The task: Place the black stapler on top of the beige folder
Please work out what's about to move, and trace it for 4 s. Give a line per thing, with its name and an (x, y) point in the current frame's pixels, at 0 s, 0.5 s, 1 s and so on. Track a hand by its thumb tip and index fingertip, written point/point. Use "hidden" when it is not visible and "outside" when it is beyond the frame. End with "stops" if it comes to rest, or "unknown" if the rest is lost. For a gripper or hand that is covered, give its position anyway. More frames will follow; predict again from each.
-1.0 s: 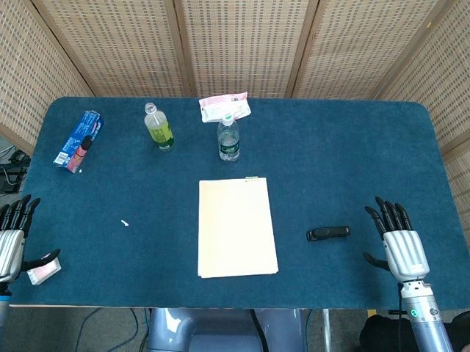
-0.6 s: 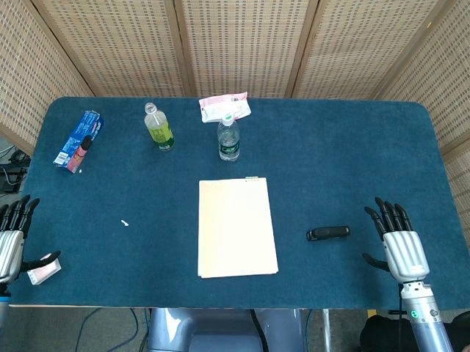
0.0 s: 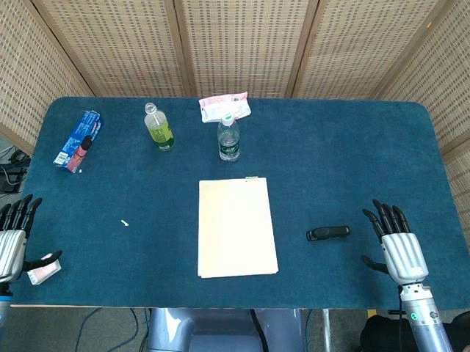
black stapler: (328, 233) (328, 233) (328, 233) (328, 233) (325, 230) (301, 229) (252, 232) (229, 240) (234, 243)
right hand: (361, 257)/(363, 210) (350, 258)/(349, 213) (332, 254)/(327, 218) (328, 248)/(324, 218) (323, 239)/(322, 219) (299, 235)/(300, 220) (251, 239)/(250, 223) (231, 247)/(226, 230) (242, 243)/(227, 202)

